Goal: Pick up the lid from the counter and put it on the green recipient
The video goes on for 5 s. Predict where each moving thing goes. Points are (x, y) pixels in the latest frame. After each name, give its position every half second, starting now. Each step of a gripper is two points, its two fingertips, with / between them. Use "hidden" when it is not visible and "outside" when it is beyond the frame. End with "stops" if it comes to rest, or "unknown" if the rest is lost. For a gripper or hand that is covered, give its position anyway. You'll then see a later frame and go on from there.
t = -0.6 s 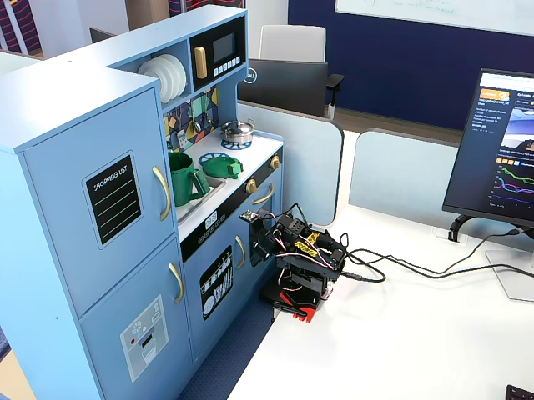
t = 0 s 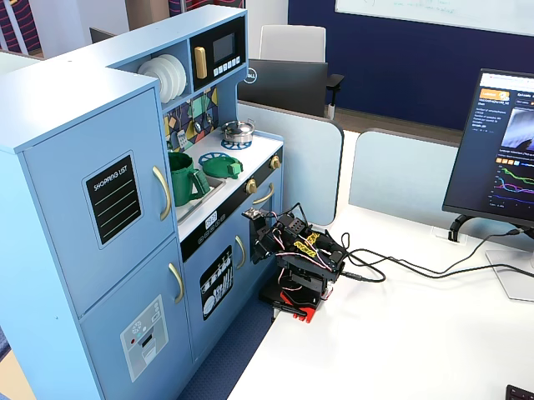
green lid: (222, 167) (222, 167) (222, 167) (222, 167) (222, 167) (217, 159) (204, 141) (187, 138) (179, 148) (178, 154) (178, 159)
black robot gripper: (253, 266)/(255, 264) (239, 215)/(242, 214) (228, 174)/(233, 172) (225, 170)/(236, 167) (225, 167)/(236, 164) (222, 158)/(230, 156) (213, 142)/(219, 139) (200, 139)/(206, 136) (192, 148)/(198, 144) (187, 154)/(195, 148) (188, 160)/(197, 152)

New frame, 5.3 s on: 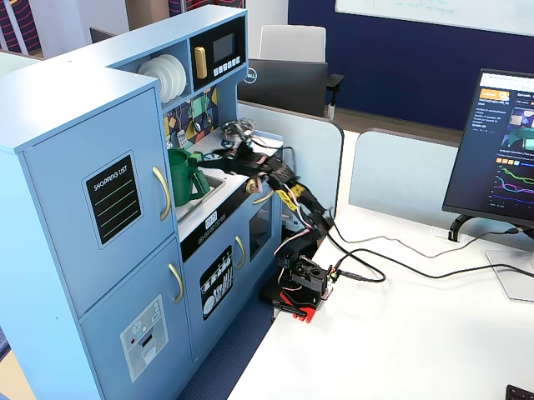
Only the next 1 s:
black robot gripper: (195, 163)/(204, 154) (221, 213)/(227, 207) (248, 263)/(250, 260)

